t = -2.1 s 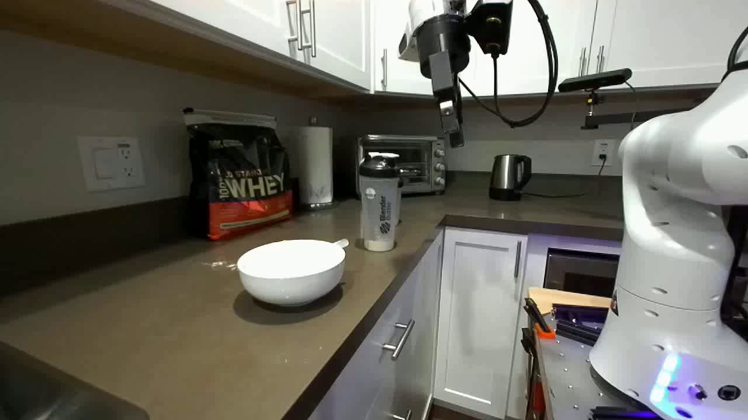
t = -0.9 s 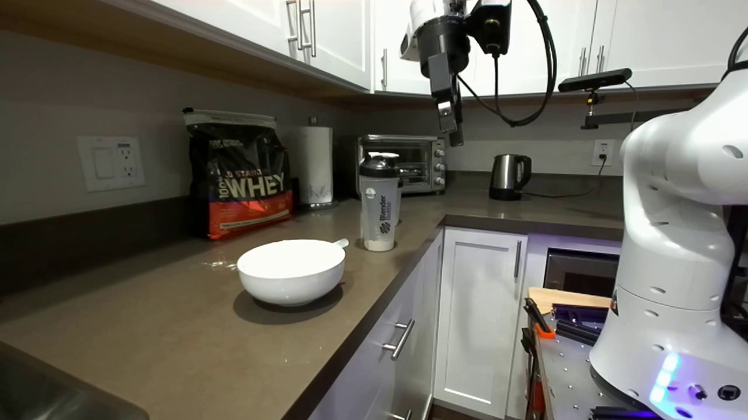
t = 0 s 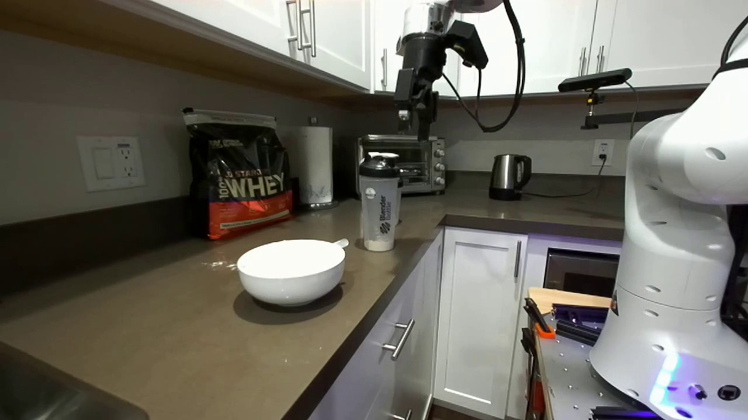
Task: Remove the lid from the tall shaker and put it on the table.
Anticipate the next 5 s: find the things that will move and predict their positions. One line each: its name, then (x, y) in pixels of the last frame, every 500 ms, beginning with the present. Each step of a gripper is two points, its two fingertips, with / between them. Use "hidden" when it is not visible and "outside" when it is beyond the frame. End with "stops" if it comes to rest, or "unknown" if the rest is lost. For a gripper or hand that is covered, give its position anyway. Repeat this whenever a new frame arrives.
gripper: (423, 143)/(405, 136) (415, 152)/(398, 151) (409, 151)/(393, 151) (400, 152)/(383, 153) (394, 161)/(380, 163) (390, 162)/(377, 164) (390, 161)/(377, 163) (392, 159)/(380, 162) stops

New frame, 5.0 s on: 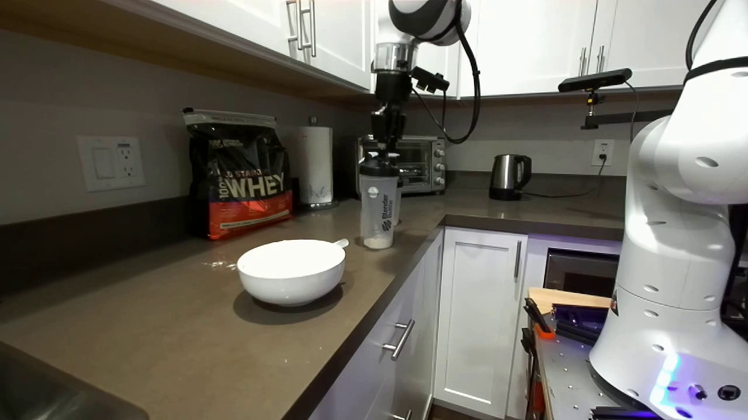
black shaker lid with white cap: (380, 165) (381, 163) (383, 162) (382, 160) (378, 157) (373, 151) (360, 155) (344, 162) (329, 168) (316, 179) (303, 191)
gripper: (390, 159)/(383, 161) (393, 157)/(387, 159) (394, 156)/(388, 158) (393, 156)/(387, 157) (389, 151)/(382, 152) (383, 144)/(376, 145) (374, 144)/(368, 145) (358, 150)/(351, 151) (341, 160)/(334, 161) (330, 172)/(323, 175) (315, 179)/(308, 182)

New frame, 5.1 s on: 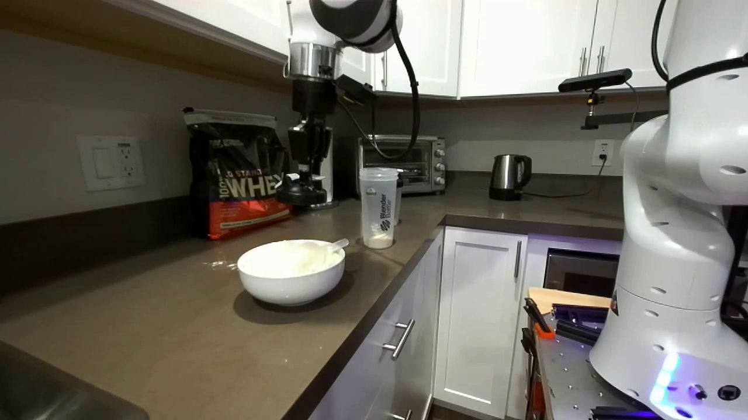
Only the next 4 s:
black shaker lid with white cap: (302, 192) (296, 201) (290, 210) (286, 218) (284, 226) (282, 233) (282, 239) (282, 245) (282, 251)
gripper: (314, 181)/(306, 184) (306, 195)/(297, 199) (303, 200)/(295, 205) (299, 207)/(291, 212) (297, 214)/(288, 220) (293, 221)/(285, 226) (296, 233)/(288, 240) (297, 226)/(280, 238) (298, 205)/(276, 218)

